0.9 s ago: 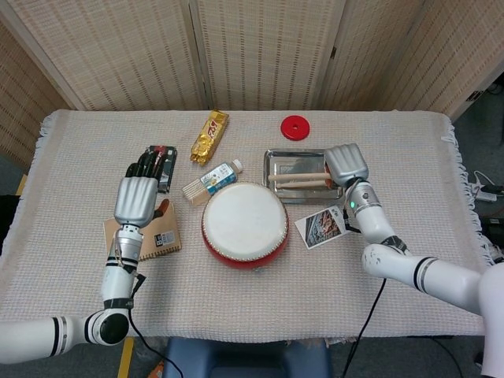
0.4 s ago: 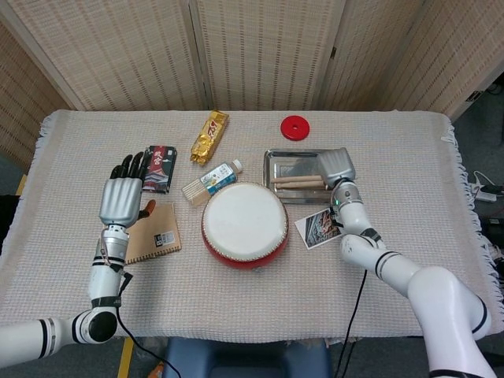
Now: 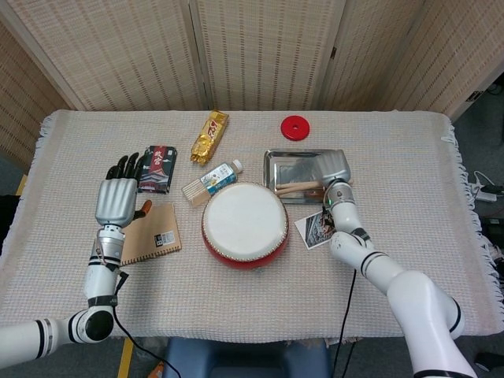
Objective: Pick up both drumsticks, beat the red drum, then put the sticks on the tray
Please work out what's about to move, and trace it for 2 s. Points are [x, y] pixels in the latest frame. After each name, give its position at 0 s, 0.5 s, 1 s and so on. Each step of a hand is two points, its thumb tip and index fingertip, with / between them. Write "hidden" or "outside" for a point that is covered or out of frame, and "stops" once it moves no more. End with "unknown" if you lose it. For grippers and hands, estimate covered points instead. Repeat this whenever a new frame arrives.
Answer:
left robot hand: [150, 202]/[145, 154] [150, 200]/[146, 154] [147, 200]/[142, 154] [121, 201]/[111, 155] [80, 227]/[64, 182]
right robot hand: [322, 184]/[319, 170] [329, 177]/[325, 150] [333, 182]/[327, 141] [336, 189]/[330, 139] [395, 222]/[395, 166]

